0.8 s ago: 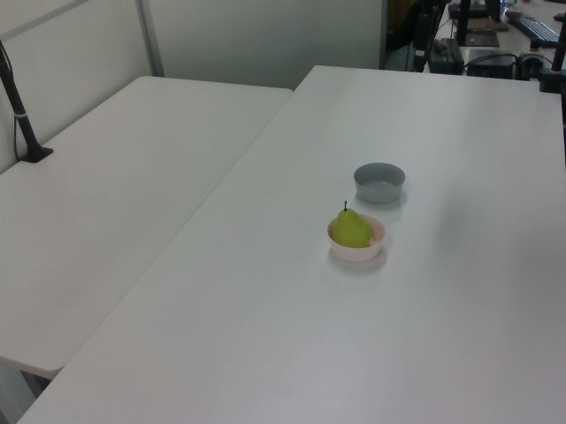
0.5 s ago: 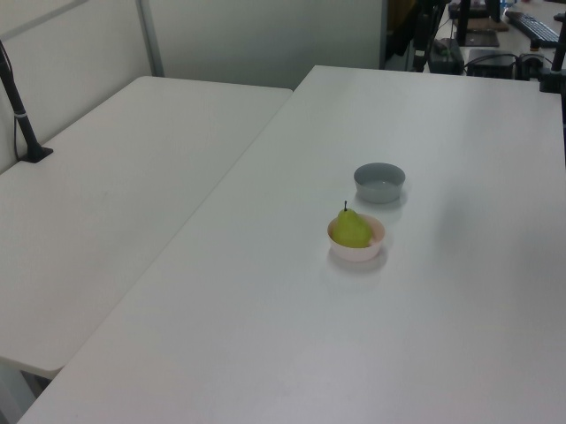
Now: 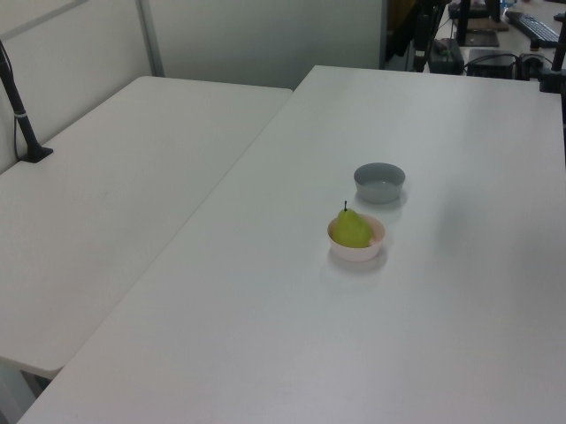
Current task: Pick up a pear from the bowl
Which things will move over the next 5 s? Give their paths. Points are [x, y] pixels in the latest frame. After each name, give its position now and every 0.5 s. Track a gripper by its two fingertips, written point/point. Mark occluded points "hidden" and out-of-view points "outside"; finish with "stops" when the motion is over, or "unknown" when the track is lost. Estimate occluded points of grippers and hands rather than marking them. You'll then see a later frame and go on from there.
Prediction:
green pear: [352, 230] [352, 230] [352, 230] [352, 230] [352, 230] [352, 230] [352, 230] [351, 229] [348, 222] [351, 184] [371, 130]
gripper: [425, 53]/[418, 68] [424, 57]/[426, 72] [416, 73]/[424, 89] [400, 110]/[404, 126] [375, 169]/[372, 188] [366, 198]/[365, 216] [360, 210]/[358, 232] [357, 221]/[356, 235] [354, 216]/[353, 230] [356, 175]/[355, 188] [384, 112]/[382, 123]

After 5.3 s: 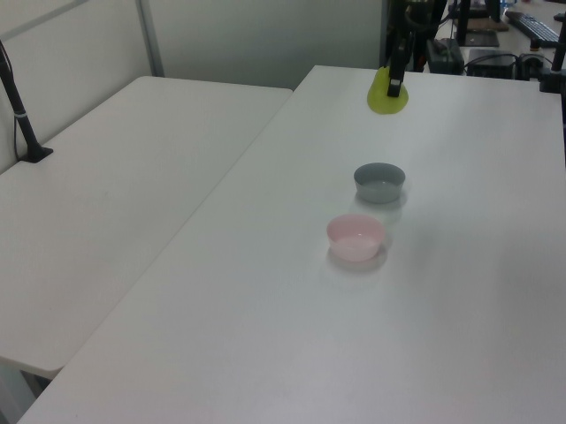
green pear: [387, 93] [400, 72] [401, 72] [398, 100] [396, 115] [396, 133] stops
gripper: [396, 87]/[392, 97] [408, 67]/[406, 76] [408, 68]/[406, 77] [405, 94]/[404, 103] [404, 111]/[402, 119] [403, 128]/[402, 137] [404, 125]/[402, 137] [406, 104]/[401, 118] [419, 75]/[409, 87] [446, 50]/[435, 62] [445, 44]/[434, 55]

